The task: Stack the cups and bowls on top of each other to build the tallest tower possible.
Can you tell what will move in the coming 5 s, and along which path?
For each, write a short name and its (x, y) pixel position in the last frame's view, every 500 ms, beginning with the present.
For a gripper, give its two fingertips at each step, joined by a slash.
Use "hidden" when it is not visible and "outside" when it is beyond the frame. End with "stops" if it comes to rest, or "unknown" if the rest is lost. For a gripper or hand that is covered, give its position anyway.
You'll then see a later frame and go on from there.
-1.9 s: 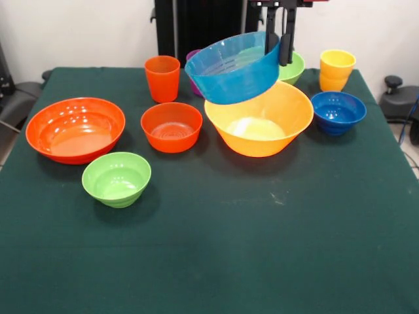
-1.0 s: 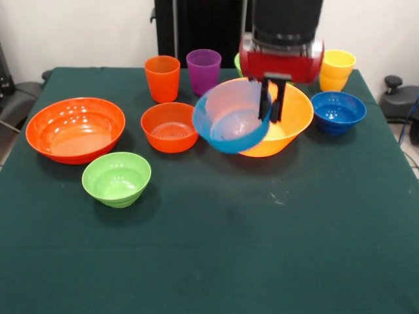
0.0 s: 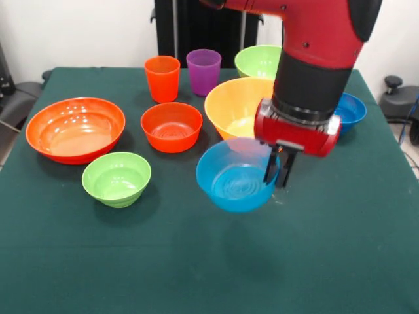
translucent blue bowl: (238, 175) (221, 204) (221, 208) (221, 209) (221, 209) (221, 209) (221, 209) (221, 209) (221, 209) (234, 208) (234, 208)
gripper: (281, 183)/(281, 183) (262, 217)/(262, 217) (256, 227)/(256, 227) (259, 230)/(254, 228) (271, 240)/(246, 230) (273, 235)/(249, 225) (268, 211)/(244, 201) (247, 190)/(224, 180) (250, 201)/(227, 191) (259, 204)/(237, 195) (259, 204)/(237, 195)

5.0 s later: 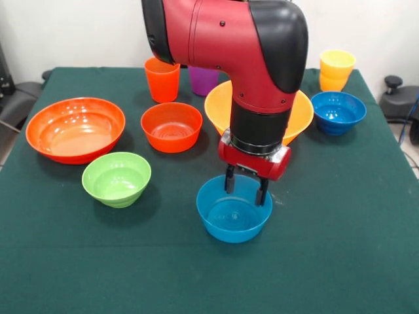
gripper: (259, 204)/(237, 195) (262, 196)/(239, 186) (265, 187)/(241, 177) (267, 184)/(243, 175) (299, 167)/(274, 158) (336, 152)/(309, 144) (355, 142)/(326, 134) (338, 111)/(312, 103) (318, 96)/(295, 89) (314, 92)/(292, 86) (316, 87)/(296, 81)

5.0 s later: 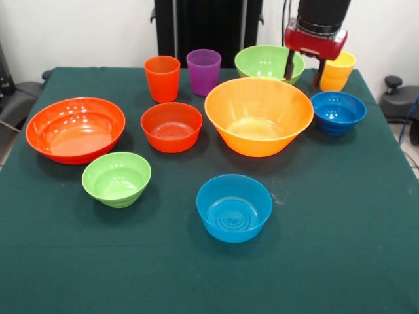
gripper: (316, 87)/(296, 81) (318, 77)/(298, 71) (323, 73)/(303, 68) (315, 78)/(296, 73) (303, 85)/(284, 79) (293, 86)/(275, 79) (291, 85)/(273, 78) (291, 85)/(273, 78) (292, 81)/(274, 74) (296, 79)/(280, 71) (296, 79)/(281, 70)

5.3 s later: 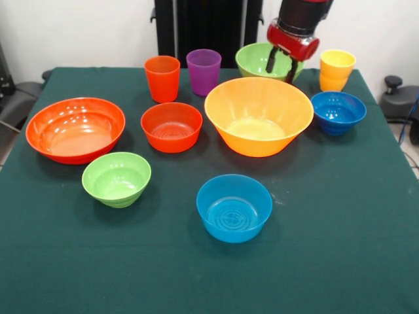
large green bowl: (270, 65) (270, 65) (270, 65) (266, 63) (260, 56) (262, 35) (268, 2) (268, 9) (260, 43) (251, 79) (249, 115)
gripper: (289, 83)/(275, 74) (283, 87)/(269, 78) (284, 88)/(270, 79) (286, 89)/(272, 80) (284, 79)/(282, 78) (293, 43)/(293, 43) (303, 3)/(303, 3) (305, 12)/(305, 12) (299, 49)/(299, 49) (294, 85)/(294, 85) (298, 127)/(298, 127)

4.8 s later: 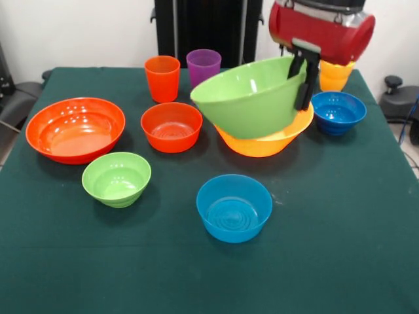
translucent blue bowl: (234, 208) (234, 208) (234, 208) (227, 205) (230, 210) (231, 215) (231, 216) (225, 209) (215, 203) stops
large green bowl: (250, 97) (244, 140) (227, 177) (217, 182) (224, 191) (231, 195) (231, 194) (224, 188) (215, 183) stops
gripper: (297, 116)/(297, 116) (290, 165)/(290, 165) (266, 200)/(266, 200) (260, 209)/(260, 209) (270, 218)/(270, 218) (277, 220)/(277, 220) (276, 219)/(276, 219) (264, 213)/(264, 213) (252, 211)/(252, 211) (252, 212)/(251, 211) (263, 219)/(241, 203)

